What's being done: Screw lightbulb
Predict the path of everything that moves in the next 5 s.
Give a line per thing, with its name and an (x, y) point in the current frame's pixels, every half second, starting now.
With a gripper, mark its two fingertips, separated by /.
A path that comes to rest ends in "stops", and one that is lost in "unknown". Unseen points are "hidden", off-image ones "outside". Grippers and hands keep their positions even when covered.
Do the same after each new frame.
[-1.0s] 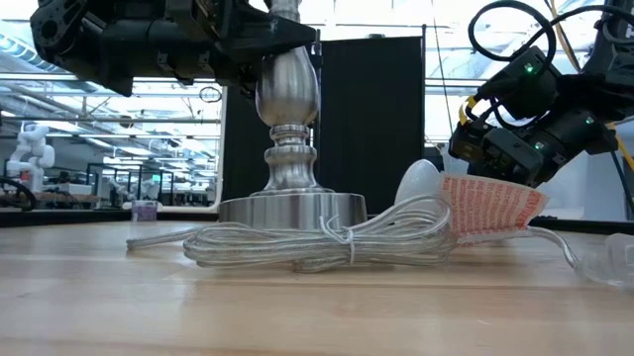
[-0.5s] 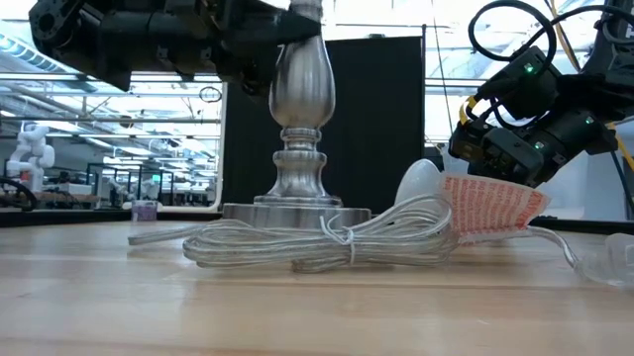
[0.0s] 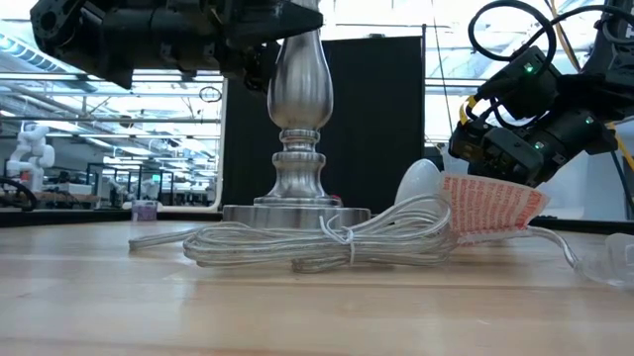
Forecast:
white light bulb: (437, 206) (440, 205) (436, 205) (429, 206) (439, 204) (476, 200) (522, 199) (556, 199) (538, 199) (492, 199) (455, 201)
left gripper: (323, 19)/(284, 49) (283, 0)/(291, 19) (229, 7)/(226, 11) (193, 35)/(190, 39) (181, 71)/(178, 75) (171, 59)/(168, 64) (160, 55)/(158, 60) (153, 53)/(151, 58) (151, 53)/(148, 58) (165, 70)/(163, 75) (167, 88)/(165, 93)
right gripper: (462, 220)/(446, 211) (462, 221)/(447, 212) (445, 209)/(436, 203) (419, 159)/(420, 163) (440, 93)/(442, 97) (494, 55)/(496, 60) (498, 65)/(501, 71) (496, 74)/(498, 80) (501, 75)/(503, 81) (506, 74)/(507, 83) (521, 70)/(520, 91)

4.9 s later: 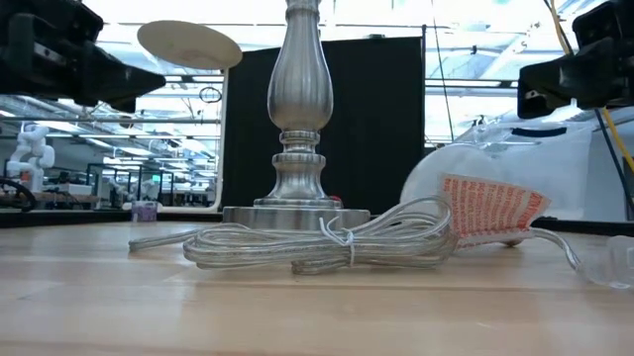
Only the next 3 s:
white light bulb: (461, 201) (438, 203) (429, 205) (428, 205) (434, 204) (452, 202) (474, 200)
left gripper: (166, 79)/(163, 84) (171, 114)/(169, 119) stops

